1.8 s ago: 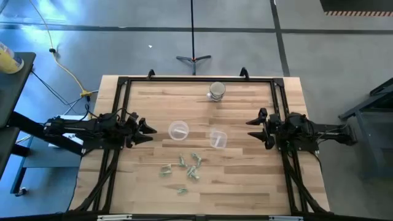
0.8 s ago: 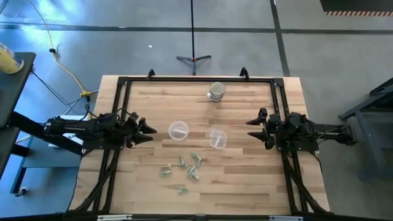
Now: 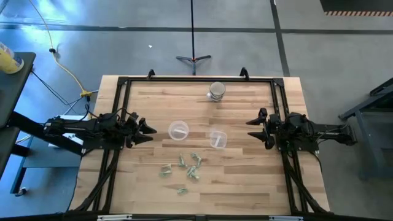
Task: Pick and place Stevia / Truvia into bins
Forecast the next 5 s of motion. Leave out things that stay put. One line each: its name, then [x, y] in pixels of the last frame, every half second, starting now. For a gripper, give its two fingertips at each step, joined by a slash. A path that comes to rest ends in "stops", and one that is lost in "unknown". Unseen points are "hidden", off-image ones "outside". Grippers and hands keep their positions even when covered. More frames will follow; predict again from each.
robot's left gripper: [157, 132]/[153, 140] [157, 131]/[153, 137] [156, 119]/[153, 124] [156, 118]/[153, 122] [156, 120]/[153, 125] [157, 129]/[154, 135] [157, 132]/[152, 137] [157, 132]/[152, 134] [155, 130]/[154, 134] [155, 146]/[155, 156] [163, 163]/[163, 173]
robot's right gripper: [248, 133]/[246, 124] [246, 124]/[247, 115] [266, 92]/[264, 93] [267, 92]/[265, 92] [243, 94]/[246, 93] [222, 130]/[228, 125] [213, 151]/[218, 144] [211, 152]/[212, 143] [217, 145]/[219, 135] [236, 142]/[239, 133] [246, 143]/[249, 134]

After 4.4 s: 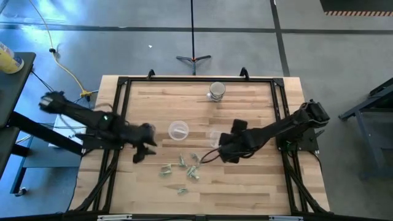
pale green sweetener packet: [166, 168] [166, 168] [166, 168] [167, 168] [167, 168] hidden hidden hidden hidden [177, 133] [177, 133]
robot's left gripper: [157, 146]/[156, 155] [162, 163]/[162, 173] [164, 163]/[165, 170] [163, 163]/[165, 170] [165, 163]/[166, 166] [170, 154]/[171, 156] [177, 131]/[177, 132] [178, 127]/[178, 128] [178, 131]/[179, 134] [173, 131]/[176, 138] [157, 134]/[160, 140]
robot's right gripper: [230, 142]/[232, 132] [246, 144]/[249, 135] [249, 144]/[252, 135] [249, 143]/[252, 134] [249, 143]/[253, 134] [249, 142]/[253, 133] [249, 139]/[253, 131] [248, 138]/[253, 130] [244, 137]/[249, 129] [227, 141]/[228, 131] [207, 140]/[209, 131]

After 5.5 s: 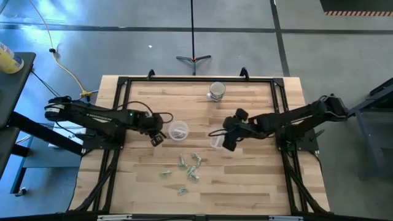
round clear plastic cup: [179, 130] [179, 130] [182, 131] [188, 132] stops
square clear plastic tub: [218, 139] [218, 139] [218, 139] [218, 139] [218, 139] [218, 139] [223, 140] [232, 141] hidden [232, 141] [232, 141]
pale green sweetener packet: [177, 133] [177, 133] [181, 134] [187, 134] stops
robot's left gripper: [158, 129]/[160, 132] [164, 127]/[165, 128] [174, 125]/[175, 127] [171, 128]/[172, 129] [165, 142]/[165, 144] [161, 153]/[162, 155] [161, 150]/[161, 152] [161, 154]/[162, 155] [162, 166]/[162, 173] [166, 168]/[166, 179] [167, 169]/[168, 177]
robot's right gripper: [222, 133]/[226, 125] [230, 135]/[233, 130] [232, 134]/[235, 129] [230, 136]/[232, 131] [215, 138]/[216, 132] [204, 142]/[204, 137] [211, 141]/[211, 136] [210, 141]/[209, 136] [223, 145]/[221, 140] [233, 142]/[234, 136] [240, 133]/[242, 128]

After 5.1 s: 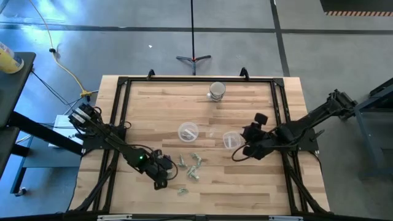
pale green sweetener packet: [167, 173] hidden hidden hidden [189, 134] stops
robot's left gripper: [167, 169]/[168, 176] [170, 162]/[170, 163] [188, 129]/[189, 130] [188, 127]/[190, 135] [182, 154]/[179, 162] [174, 151]/[174, 158] [160, 154]/[161, 160] [151, 156]/[153, 162] stops
robot's right gripper: [241, 133]/[243, 127] [242, 129]/[245, 124] [243, 123]/[246, 119] [243, 123]/[246, 118] [244, 122]/[247, 117] [225, 136]/[226, 130] [202, 148]/[203, 142] [196, 155]/[198, 150] [193, 156]/[194, 151] [193, 156]/[196, 149] [194, 157]/[195, 152]

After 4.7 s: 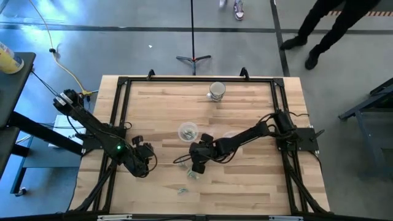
pale green sweetener packet: [181, 160] [181, 160] [181, 160] [181, 160] [181, 160] [181, 160] [181, 160] hidden hidden hidden [188, 130]
robot's left gripper: [151, 154]/[152, 160] [150, 153]/[152, 159] [150, 153]/[152, 159] [151, 153]/[152, 159] [155, 156]/[155, 162] [176, 150]/[174, 156] [182, 155]/[179, 159] [184, 158]/[180, 162] [184, 151]/[183, 153] [188, 129]/[187, 130] [186, 126]/[186, 134]
robot's right gripper: [193, 157]/[195, 151] [194, 155]/[195, 153] [192, 143]/[192, 143] [189, 132]/[189, 130] [195, 136]/[194, 128] [215, 141]/[215, 133] [232, 138]/[235, 131] [232, 138]/[235, 131] [231, 138]/[234, 130] [229, 136]/[232, 129] [221, 135]/[223, 128]

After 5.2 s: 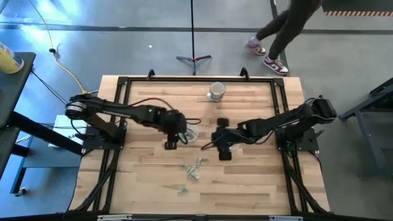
pale green sweetener packet: [199, 162] hidden hidden hidden hidden hidden hidden hidden [191, 130] stops
robot's left gripper: [181, 129]/[181, 139] [162, 145]/[163, 153] [157, 149]/[159, 158] [157, 148]/[159, 156] [157, 148]/[159, 156] [156, 147]/[159, 155] [157, 147]/[159, 155] [157, 146]/[160, 154] [165, 150]/[165, 159] [181, 159]/[179, 168] [184, 162]/[181, 171]
robot's right gripper: [212, 145]/[211, 137] [200, 166]/[198, 158] [201, 165]/[197, 158] [198, 159]/[196, 152] [196, 157]/[195, 150] [196, 153]/[196, 153] [194, 133]/[194, 133] [187, 132]/[188, 130] [199, 137]/[200, 128] [219, 144]/[221, 136] [225, 143]/[228, 136]

